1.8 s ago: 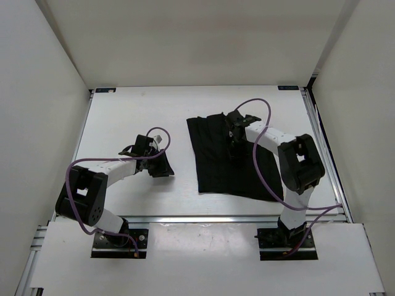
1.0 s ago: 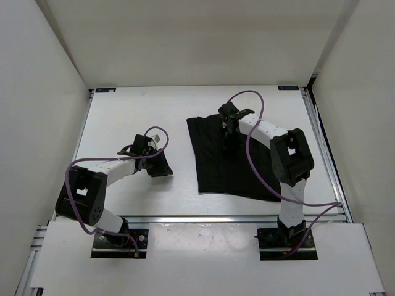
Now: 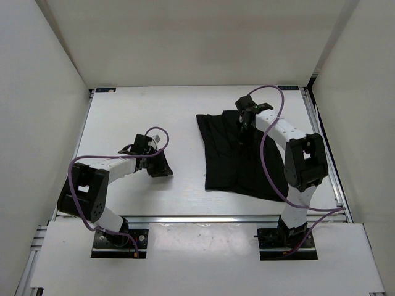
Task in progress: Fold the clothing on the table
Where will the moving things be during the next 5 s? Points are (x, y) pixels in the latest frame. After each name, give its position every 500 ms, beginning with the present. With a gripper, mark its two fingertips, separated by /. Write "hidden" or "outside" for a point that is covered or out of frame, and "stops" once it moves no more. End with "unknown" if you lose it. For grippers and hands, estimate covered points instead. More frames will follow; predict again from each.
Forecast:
black pleated skirt: (242, 155) (251, 157) (259, 158) (263, 161) (267, 164) (269, 166) (271, 167) (258, 165) (224, 159) (214, 160) (212, 161)
robot's left gripper: (168, 174)/(172, 173) (172, 173)/(176, 172) (177, 173)/(181, 171) (189, 171)/(194, 169) (213, 179)/(216, 177) (226, 183)/(229, 182) (239, 189)/(242, 189) (231, 181)/(231, 181) (185, 151)/(185, 151) (174, 170)/(174, 170) (174, 180)/(174, 180)
robot's right gripper: (245, 148)/(245, 148) (254, 156)/(254, 156) (268, 152)/(268, 152) (275, 168)/(275, 168) (280, 170)/(280, 170) (278, 170)/(278, 170) (279, 171)/(279, 171) (277, 166)/(277, 166) (251, 155)/(256, 155) (242, 182)/(249, 184) (244, 193)/(250, 195)

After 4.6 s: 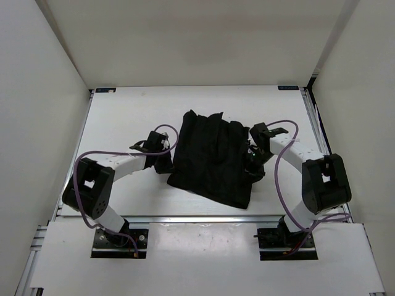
black pleated skirt: (212, 160) (213, 161) (213, 162) (213, 164) (213, 164) (213, 164) (215, 162) (213, 145) (212, 128) (210, 113) (207, 128)
robot's left gripper: (175, 171)/(175, 171) (174, 180)/(174, 180) (174, 181)/(174, 181) (176, 183)/(176, 183) (171, 188)/(173, 188) (176, 194)/(179, 193) (191, 194)/(191, 194) (172, 156)/(172, 156) (167, 173)/(167, 173) (169, 94)/(169, 94) (165, 114)/(165, 114)
robot's right gripper: (239, 183)/(245, 185) (245, 193)/(252, 196) (248, 198)/(256, 201) (254, 204)/(254, 204) (258, 202)/(258, 202) (259, 201)/(259, 201) (260, 199)/(260, 199) (261, 171)/(261, 171) (255, 176)/(255, 176) (257, 101)/(257, 101) (255, 132)/(255, 132)

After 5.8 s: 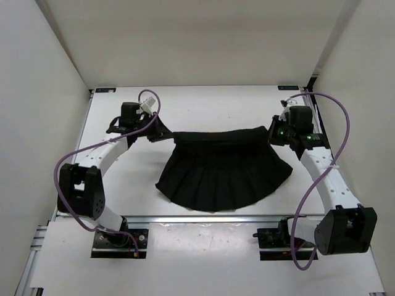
black pleated skirt: (222, 171) (210, 107) (218, 131) (214, 165) (212, 177) (212, 165) (209, 164) (209, 175) (208, 184) (201, 188) (199, 190)
robot's left gripper: (174, 135)/(174, 135) (172, 65)/(172, 65) (174, 145)/(174, 145) (152, 119)/(152, 119) (170, 145)/(170, 145) (175, 116)/(175, 116) (170, 135)/(170, 135) (166, 172)/(166, 172) (162, 182)/(162, 182) (150, 191)/(154, 189) (161, 157)/(161, 157)
robot's right gripper: (266, 136)/(266, 136) (267, 102)/(268, 102) (265, 147)/(265, 147) (263, 147)/(263, 147) (260, 151)/(261, 151) (257, 136)/(257, 136) (257, 143)/(257, 143) (254, 182)/(254, 182) (256, 192)/(257, 192) (262, 206)/(269, 208) (251, 173)/(251, 173)

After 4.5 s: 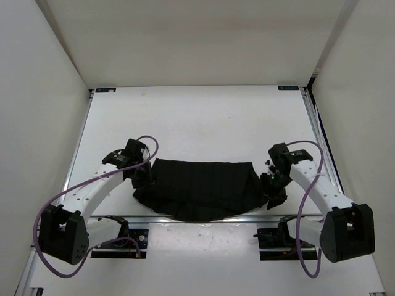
black pleated skirt: (201, 188) (199, 190) (204, 180) (214, 159) (221, 144) (215, 143) (212, 143) (210, 142) (208, 142) (205, 151) (224, 153)
robot's left gripper: (153, 189)/(155, 189) (159, 157)/(159, 157) (159, 180)/(159, 180) (169, 170)/(169, 170) (183, 146)/(183, 146) (172, 148)/(172, 148) (169, 148)/(169, 148) (167, 148)/(167, 148) (166, 149)/(166, 149) (167, 150)/(167, 150) (182, 155)/(182, 155)
robot's right gripper: (260, 206)/(267, 207) (254, 174)/(254, 174) (233, 179)/(233, 179) (242, 159)/(242, 159) (248, 127)/(262, 130) (263, 131)/(279, 136) (258, 121)/(272, 124) (257, 119)/(271, 122) (242, 122)/(252, 126) (235, 144)/(235, 144) (262, 142)/(262, 142)

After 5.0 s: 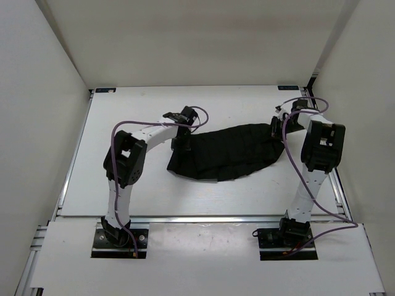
black pleated skirt: (225, 153) (223, 152) (220, 152) (213, 145) (202, 141) (196, 145) (192, 148) (191, 149) (192, 150) (188, 150) (188, 150)
robot's left gripper: (181, 154)/(181, 154) (165, 144)/(165, 144) (166, 158)/(166, 158) (173, 159)/(173, 159) (173, 159)/(173, 159) (170, 160)/(170, 160) (147, 154)/(147, 154) (184, 141)/(184, 141) (178, 164)/(178, 164) (163, 166)/(163, 166) (132, 179)/(146, 173)
robot's right gripper: (262, 142)/(262, 142) (259, 142)/(259, 142) (256, 143)/(256, 143) (239, 126)/(239, 126) (204, 123)/(204, 123) (183, 135)/(188, 137) (202, 118)/(202, 118) (197, 130)/(197, 130) (208, 127)/(208, 127) (209, 122)/(211, 123) (236, 137)/(247, 141)

